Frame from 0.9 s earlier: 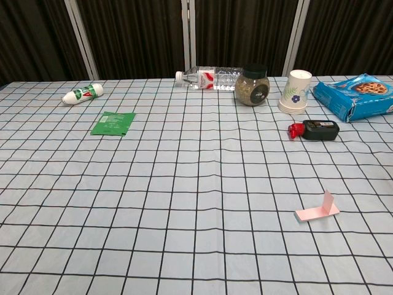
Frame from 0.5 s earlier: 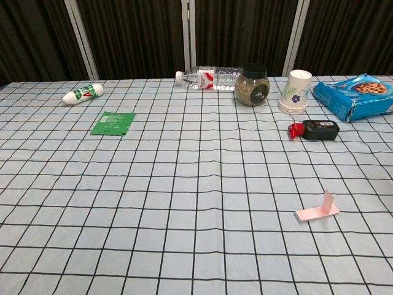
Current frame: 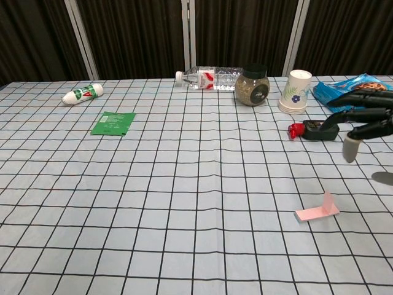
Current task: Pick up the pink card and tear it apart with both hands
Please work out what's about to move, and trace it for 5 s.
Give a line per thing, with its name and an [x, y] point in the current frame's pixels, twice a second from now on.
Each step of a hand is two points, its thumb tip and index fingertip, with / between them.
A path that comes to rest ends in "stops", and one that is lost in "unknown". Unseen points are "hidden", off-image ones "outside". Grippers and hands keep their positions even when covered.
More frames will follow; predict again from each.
pink sticky note pad: [317, 213] [317, 213] [317, 213] [317, 213] [317, 213] [317, 213] [317, 213] [315, 209] [304, 178] [269, 133] [231, 115]
pink paper strip: [329, 202] [329, 202] [329, 202] [332, 202] [329, 202] [329, 202] [329, 202] [326, 198] [309, 165] [276, 112] [242, 92]
left robot hand: outside outside outside outside outside outside outside outside outside [0, 92]/[17, 53] [72, 106]/[86, 70]
right robot hand: [373, 176]/[349, 162] [342, 197]/[318, 191] [332, 205]/[306, 203] [341, 201]/[316, 199] [350, 197]/[325, 195] [345, 197]/[324, 196] [338, 196]/[325, 196] [328, 188]/[324, 190] [310, 153]/[306, 154] [279, 98]/[276, 98] [246, 80]/[243, 79]

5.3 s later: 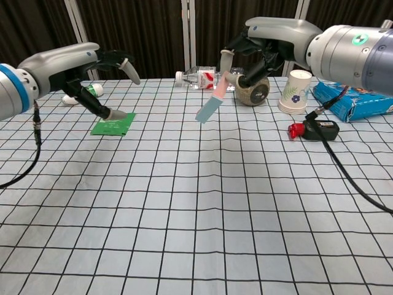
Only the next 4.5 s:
pink sticky note pad: [209, 109] [191, 114] [184, 120] [182, 121] [182, 122] [178, 121] [155, 123] [133, 147] [137, 178] [137, 178]
pink paper strip: [222, 85] [202, 95] [195, 99] [194, 100] [194, 101] [196, 100] [222, 91] [257, 113] [257, 160] [257, 160]
left robot hand: [126, 116]/[138, 83] [158, 121]/[167, 100] [172, 130]/[177, 112] [177, 133]/[180, 117] [179, 131]/[180, 119] [174, 129]/[174, 120] [151, 131]/[152, 121] [122, 137]/[128, 108] [75, 134]/[86, 68] [21, 115]/[28, 40]
right robot hand: [227, 75]/[224, 73] [208, 84]/[206, 81] [201, 88]/[199, 86] [198, 89]/[196, 86] [199, 90]/[197, 88] [206, 88]/[203, 85] [233, 76]/[230, 73] [276, 88]/[263, 60] [297, 119]/[269, 53] outside

